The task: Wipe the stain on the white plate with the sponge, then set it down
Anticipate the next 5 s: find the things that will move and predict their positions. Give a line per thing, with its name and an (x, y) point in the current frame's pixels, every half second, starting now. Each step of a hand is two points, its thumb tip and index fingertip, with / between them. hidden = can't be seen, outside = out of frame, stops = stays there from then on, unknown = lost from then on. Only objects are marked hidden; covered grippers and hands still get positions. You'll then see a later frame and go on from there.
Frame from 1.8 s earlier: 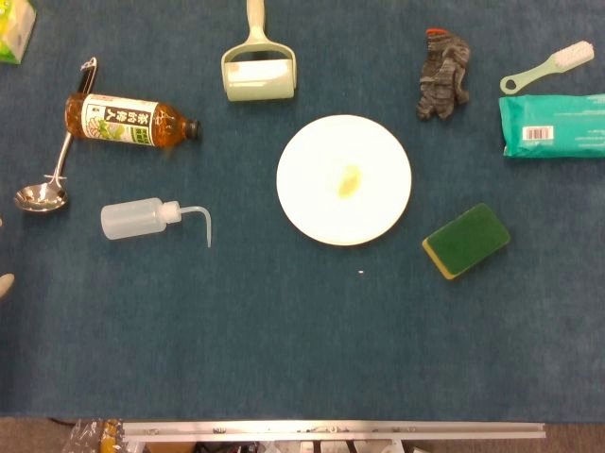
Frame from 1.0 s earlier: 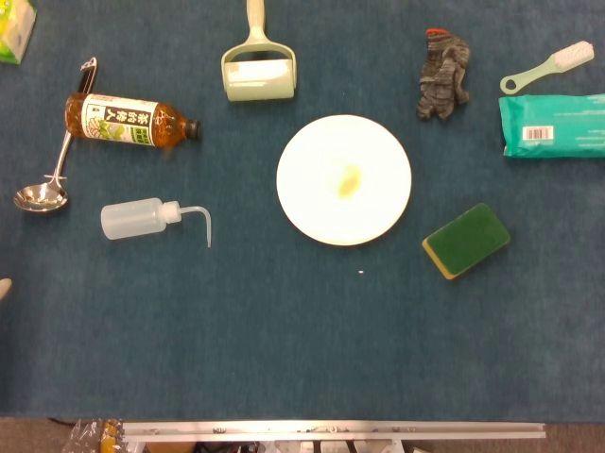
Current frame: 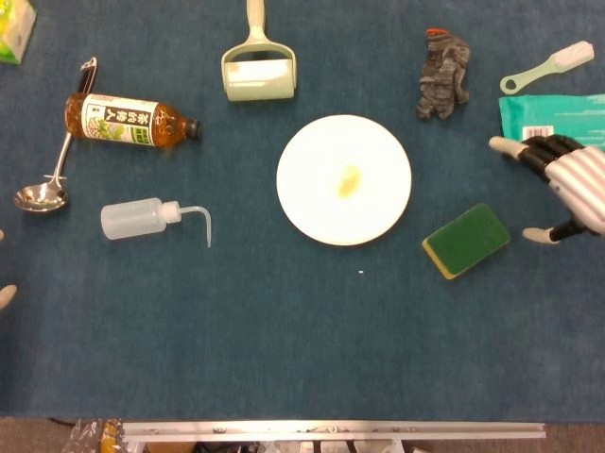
green and yellow sponge: (466, 242) (466, 242) (466, 242) (466, 242) (470, 245) (476, 246) (466, 209) (435, 174) (394, 165) (375, 172) (386, 179)
left robot hand: (14, 288)/(3, 235) (18, 288)/(7, 236) (21, 289)/(10, 238) (23, 292)/(11, 241) (24, 293)/(12, 243) (24, 293)/(12, 243) (24, 293)/(11, 242) (23, 293)/(10, 243) (22, 297)/(9, 247) (23, 300)/(9, 251) (23, 302)/(9, 254)
right robot hand: (525, 233)/(492, 142) (518, 250)/(473, 168) (514, 259)/(463, 184) (508, 261)/(460, 198) (505, 263)/(465, 214) (505, 261)/(477, 221) (496, 226)/(473, 182) (463, 190)/(441, 147) (422, 177)/(397, 138) (404, 181)/(376, 144) (414, 187)/(387, 150)

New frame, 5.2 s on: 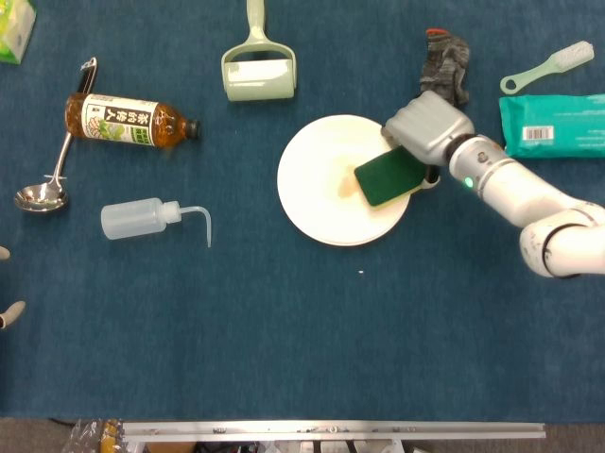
green and yellow sponge: (392, 176) (398, 154) (368, 162) (386, 157) (374, 158) (370, 164) (385, 156) (373, 158) (388, 156) (434, 168) (491, 215)
left robot hand: (24, 303)/(9, 255) (26, 303)/(10, 255) (18, 307)/(3, 259) (21, 308)/(6, 260) (20, 309)/(5, 261) (19, 309)/(2, 261) (23, 307)/(7, 260) (20, 310)/(4, 261) (21, 309)/(5, 261) (28, 304)/(11, 253) (35, 299)/(18, 240)
right robot hand: (420, 185)/(393, 147) (425, 165)/(402, 126) (397, 168)/(371, 134) (414, 165)/(389, 129) (403, 166)/(377, 130) (399, 171)/(372, 136) (413, 166)/(388, 129) (402, 166)/(376, 130) (416, 165)/(391, 128) (462, 181)/(439, 140) (520, 233)/(499, 188)

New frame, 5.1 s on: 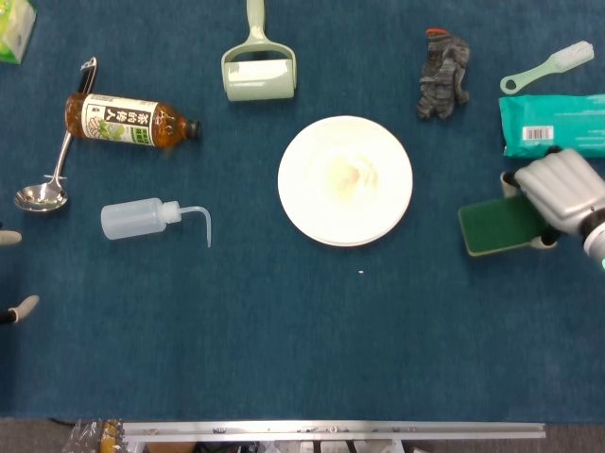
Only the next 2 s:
green and yellow sponge: (503, 225) (517, 238) stops
left robot hand: (37, 298)/(20, 238) (38, 297)/(22, 238) (39, 271)/(20, 209) (33, 260)/(15, 197) (27, 260)/(9, 198)
right robot hand: (531, 243)/(510, 197) (556, 267)/(516, 178) (546, 236)/(517, 141) outside outside

